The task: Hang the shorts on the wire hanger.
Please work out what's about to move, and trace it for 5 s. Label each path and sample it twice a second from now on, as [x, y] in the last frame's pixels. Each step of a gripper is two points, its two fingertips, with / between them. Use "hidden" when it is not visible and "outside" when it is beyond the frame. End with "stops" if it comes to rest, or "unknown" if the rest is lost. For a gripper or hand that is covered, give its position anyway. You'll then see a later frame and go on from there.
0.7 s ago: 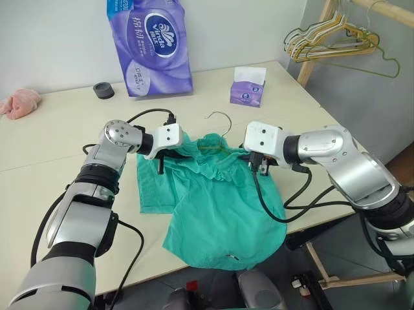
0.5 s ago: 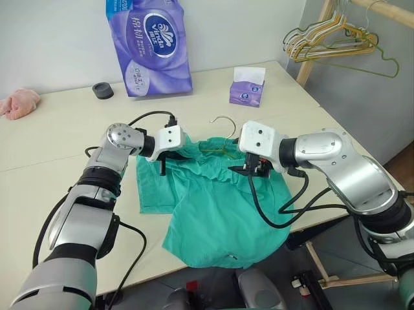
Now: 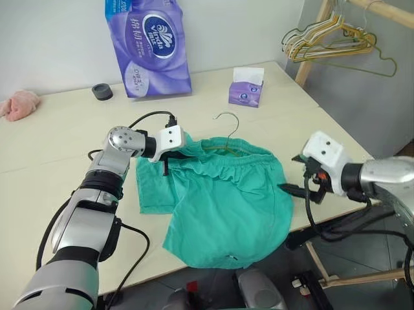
teal shorts: [217, 200] [215, 199] [214, 199] [214, 200] [216, 200] [223, 196] [247, 192] [279, 184] [320, 195] [360, 202] [384, 192]
olive green wire hanger: [224, 150] [226, 150] [227, 150] [226, 153] [230, 154] [241, 151] [265, 144] [308, 132] [372, 151] [409, 163] hidden
left gripper: [195, 157]/[195, 152] [196, 155]/[195, 151] [194, 154]/[193, 149] [191, 153]/[191, 148] [191, 151]/[189, 145] [187, 149]/[182, 134] [182, 147]/[173, 128] [202, 142]/[193, 123] [246, 160]/[245, 135] [294, 171]/[297, 139] [322, 163]/[322, 128]
right gripper: [278, 185]/[291, 159] [266, 181]/[280, 156] [252, 178]/[265, 157] [245, 179]/[253, 167] [251, 178]/[254, 173] [265, 174]/[267, 171] [291, 167]/[293, 165] [325, 164]/[328, 162] [368, 195]/[370, 192] [400, 216]/[402, 213] outside

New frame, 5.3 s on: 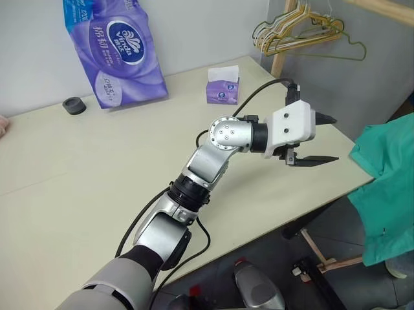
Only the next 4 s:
teal shorts: [398, 185] [399, 184] [399, 182] [399, 180] [400, 181] [399, 182] [392, 194] [378, 205] [399, 196]
left gripper: [339, 158]/[337, 121] [349, 160]/[347, 122] [359, 167]/[358, 128] [369, 175]/[369, 134] [372, 156]/[368, 116] [370, 143]/[363, 104] [351, 138]/[343, 102] [311, 130]/[301, 101] [185, 127]/[157, 123]
right gripper: outside outside outside outside outside outside outside [383, 106]/[413, 103] [299, 139]/[337, 136]

